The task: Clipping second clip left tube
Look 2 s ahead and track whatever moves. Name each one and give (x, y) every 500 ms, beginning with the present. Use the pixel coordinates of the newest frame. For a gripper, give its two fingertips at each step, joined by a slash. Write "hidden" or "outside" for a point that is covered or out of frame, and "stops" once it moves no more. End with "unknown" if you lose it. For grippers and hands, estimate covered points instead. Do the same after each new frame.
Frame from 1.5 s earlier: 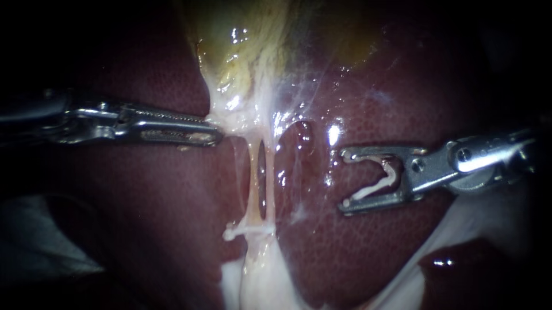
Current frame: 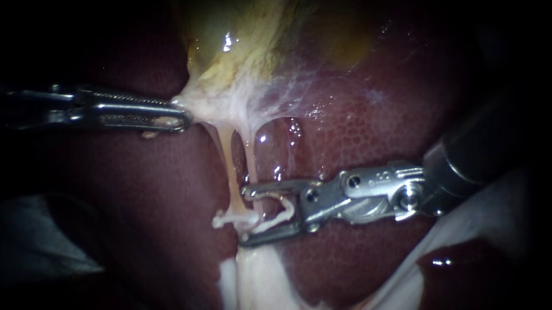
white surgical clip: (271, 213) (252, 206) (234, 213) (222, 228) (219, 226)
yellowish tissue tube: (232, 171) (229, 172) (226, 175) (225, 180) (226, 180)
right gripper: (243, 191)/(241, 241) (224, 186)/(221, 233) (203, 196)/(205, 241) (189, 219)/(194, 251) (187, 226)/(189, 237)

